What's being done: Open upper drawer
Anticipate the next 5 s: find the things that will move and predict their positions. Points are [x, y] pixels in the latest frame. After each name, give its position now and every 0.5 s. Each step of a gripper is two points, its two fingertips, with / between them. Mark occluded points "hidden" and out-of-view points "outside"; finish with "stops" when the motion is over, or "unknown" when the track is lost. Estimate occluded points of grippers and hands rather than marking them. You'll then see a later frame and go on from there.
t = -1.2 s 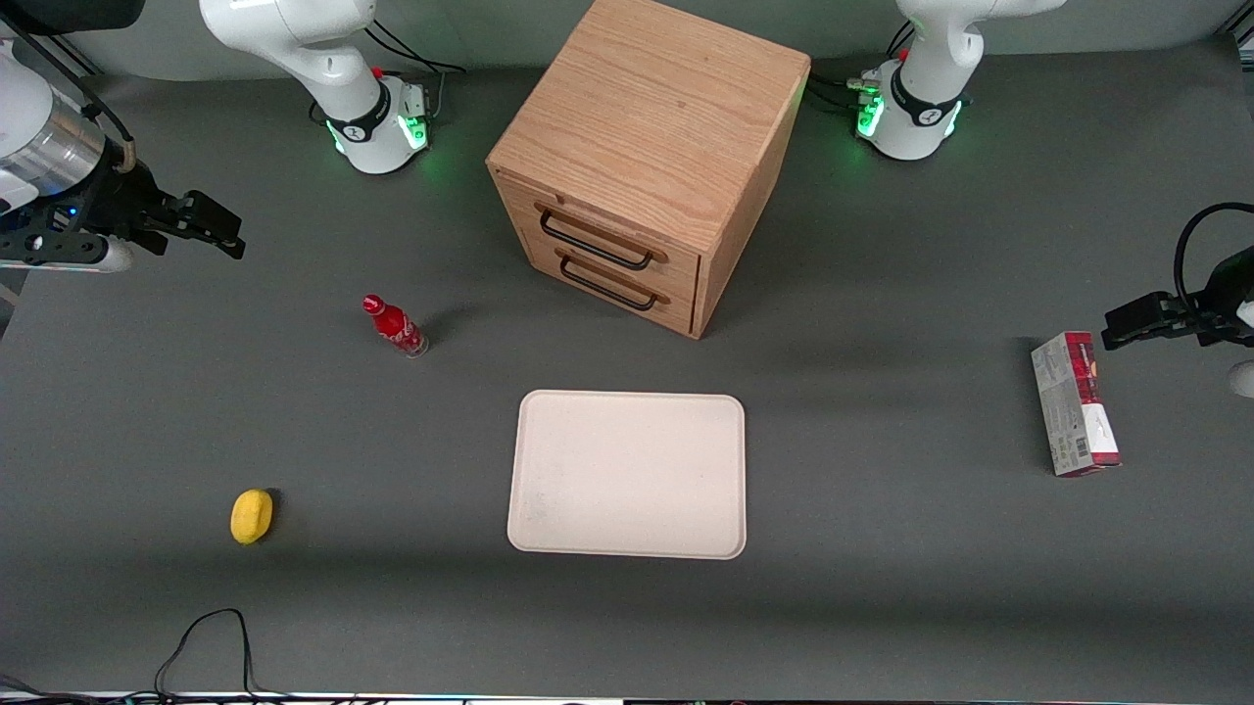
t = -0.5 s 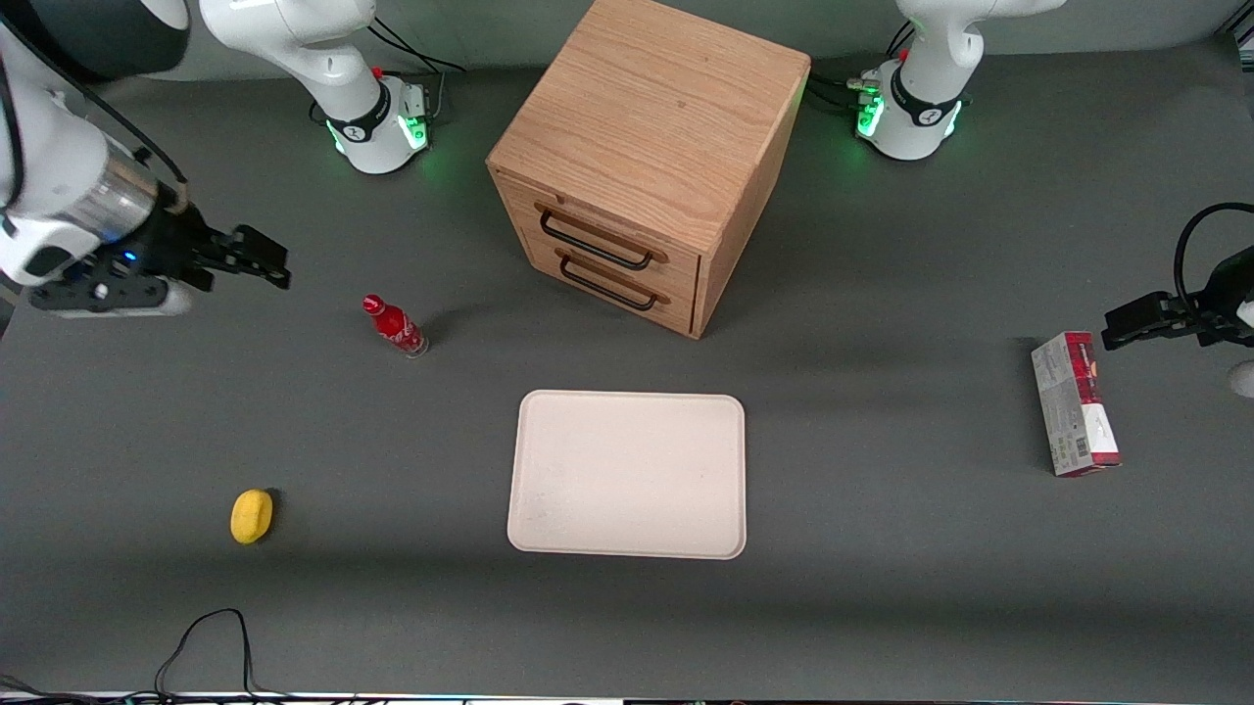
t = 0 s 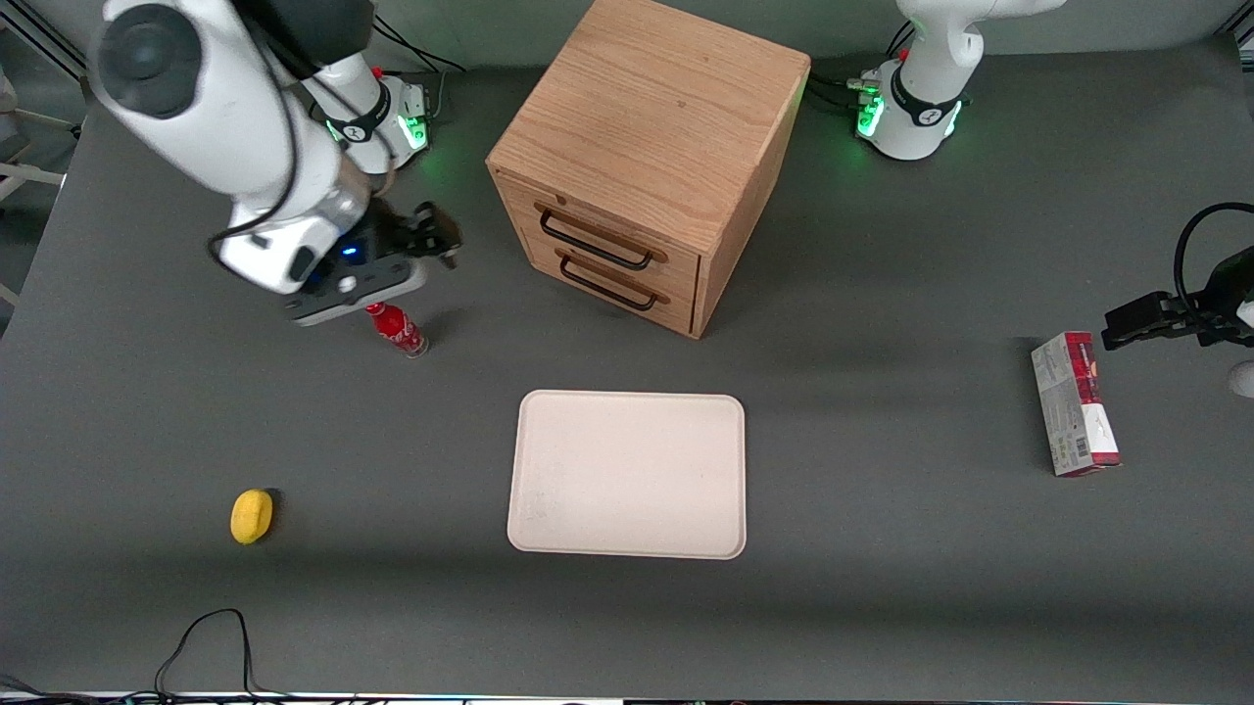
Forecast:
wooden upper drawer with black handle: [637, 168] [637, 168] [637, 168] [637, 168] [637, 168] [635, 172] [598, 237] [574, 278] [566, 291] stops
gripper: [381, 286]/[451, 261] [474, 272]/[523, 220] [532, 283]/[566, 226] [555, 291]/[585, 236] [564, 294]/[593, 240] [556, 309]/[585, 256] [518, 383]/[547, 327] [489, 430]/[521, 372] [437, 469]/[479, 410] [288, 465]/[352, 408] [197, 300]/[270, 286]

